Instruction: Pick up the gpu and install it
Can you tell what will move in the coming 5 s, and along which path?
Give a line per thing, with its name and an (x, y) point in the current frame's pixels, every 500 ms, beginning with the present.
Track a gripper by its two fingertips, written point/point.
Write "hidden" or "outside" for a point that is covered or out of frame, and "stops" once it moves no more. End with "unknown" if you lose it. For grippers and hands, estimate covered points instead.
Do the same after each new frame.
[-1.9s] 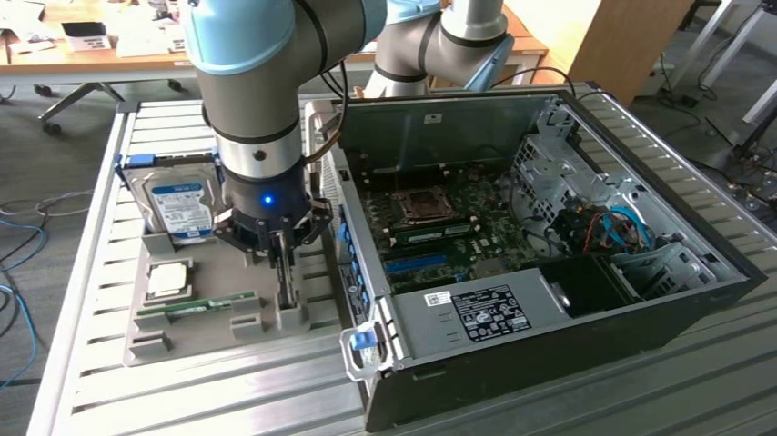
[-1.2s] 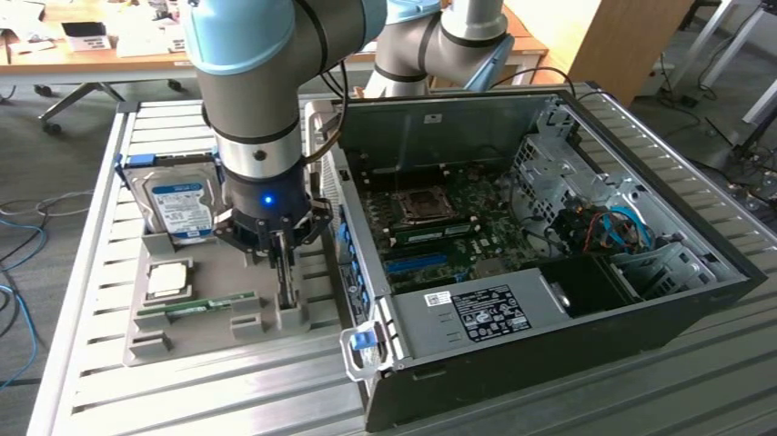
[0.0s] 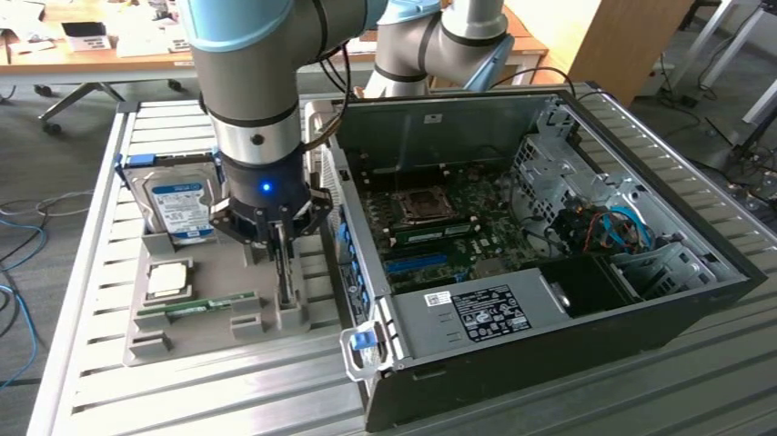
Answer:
graphics card: (282, 252) (281, 247) (280, 242) (279, 237) (277, 230) (276, 223) (274, 215) (273, 206) (272, 196) (270, 185) (269, 174)
gripper: (288, 256)/(274, 258) (287, 250)/(273, 252) (287, 245)/(273, 247) (286, 239)/(272, 241) (285, 231)/(270, 233) (284, 225)/(269, 227) (283, 217)/(268, 219) (282, 208)/(267, 210) (281, 197)/(265, 199) (280, 186)/(263, 188) (278, 175)/(261, 177)

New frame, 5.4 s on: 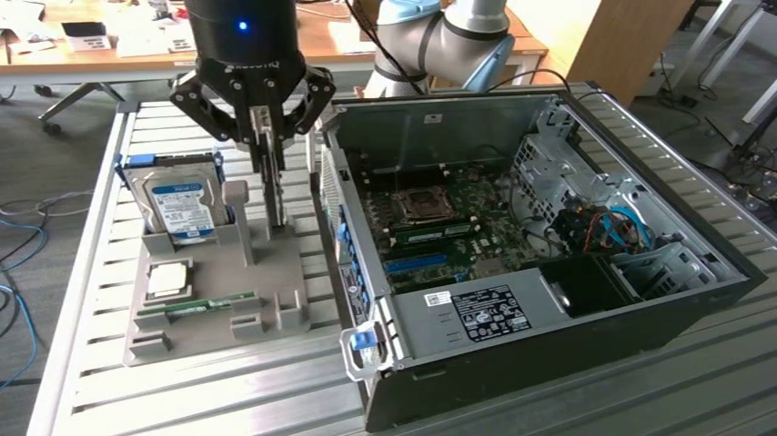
graphics card: (268, 166) (267, 156) (266, 147) (266, 140) (266, 134) (265, 129) (265, 126) (265, 126) (267, 126) (274, 125) (281, 125)
gripper: (277, 168)/(260, 170) (276, 159)/(259, 161) (276, 151)/(257, 153) (275, 145)/(256, 146) (274, 139)/(256, 141) (274, 134)/(255, 136) (273, 131)/(254, 132) (273, 131)/(254, 132) (275, 131)/(256, 132) (280, 130)/(261, 132) (287, 130)/(268, 131)

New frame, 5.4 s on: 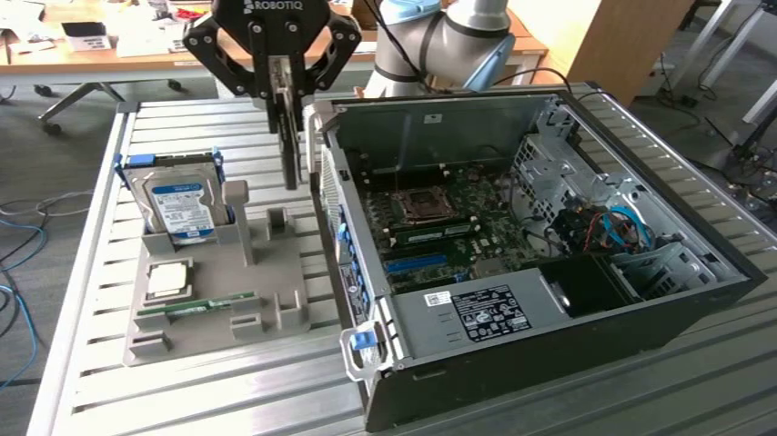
graphics card: (287, 125) (300, 124) (314, 124) (327, 124) (337, 124) (345, 124) (352, 124) (357, 124) (362, 124) stops
gripper: (294, 129)/(275, 130) (306, 127)/(288, 129) (321, 126)/(303, 127) (332, 124)/(315, 126) (341, 124)/(324, 125) (348, 123)/(331, 124) (354, 122)/(337, 124) (359, 122)/(342, 123) (364, 121)/(348, 123) (370, 121)/(353, 122) (371, 121)/(355, 122)

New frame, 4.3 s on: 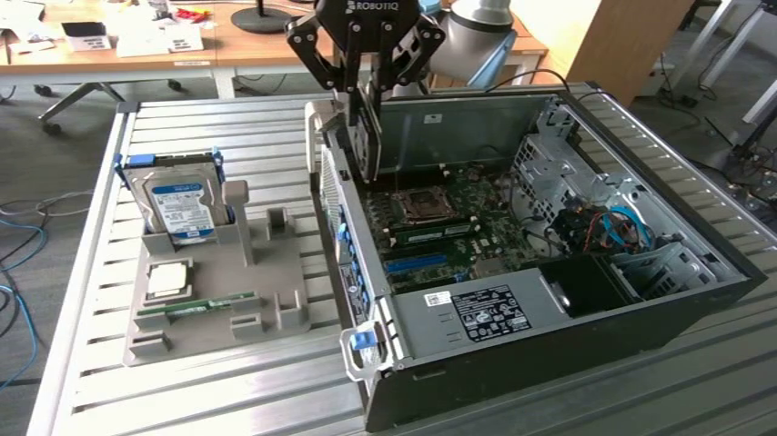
graphics card: (365, 125) (367, 125) (370, 124) (374, 122) (380, 121) (383, 121) (386, 121) (386, 121) (387, 121) (392, 121) (399, 120)
gripper: (368, 121)/(351, 122) (371, 121)/(355, 122) (372, 121)/(355, 122) (377, 120)/(360, 122) (384, 120)/(368, 121) (388, 120)/(371, 121) (390, 119)/(374, 121) (390, 119)/(374, 120) (390, 119)/(374, 120) (393, 119)/(377, 120) (400, 119)/(384, 120)

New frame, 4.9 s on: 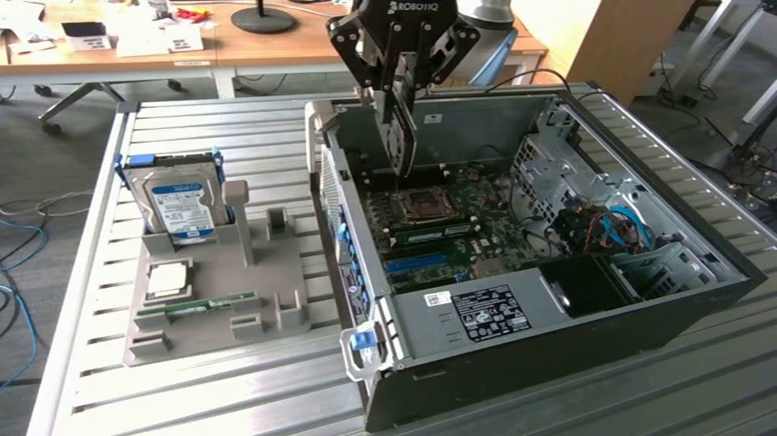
graphics card: (397, 120) (406, 119) (414, 119) (423, 118) (430, 117) (438, 116) (444, 116) (450, 116) (454, 115) (461, 115) (469, 114)
gripper: (398, 119)/(382, 120) (407, 118)/(392, 119) (417, 117)/(401, 118) (425, 116)/(410, 118) (433, 116)/(417, 117) (440, 115)/(425, 116) (446, 115)/(431, 116) (452, 114)/(437, 115) (458, 114)/(444, 115) (465, 113)/(450, 114) (472, 113)/(457, 114)

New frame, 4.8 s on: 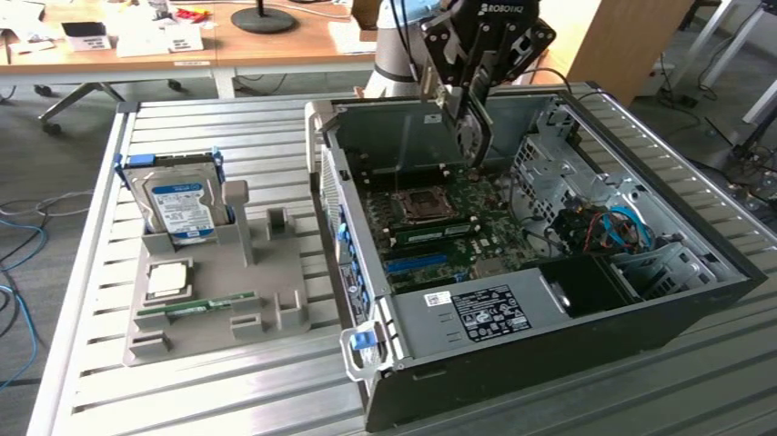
graphics card: (466, 114) (473, 114) (479, 114) (482, 113) (486, 113) (489, 113) (490, 113) (492, 113) (496, 112) (501, 111) (506, 111)
gripper: (469, 113)/(454, 114) (476, 113)/(462, 114) (484, 112)/(470, 113) (490, 112)/(476, 112) (495, 111)/(481, 112) (496, 111)/(482, 112) (496, 111)/(482, 112) (499, 111)/(485, 112) (502, 111)/(489, 111) (508, 110)/(494, 111) (512, 110)/(499, 111)

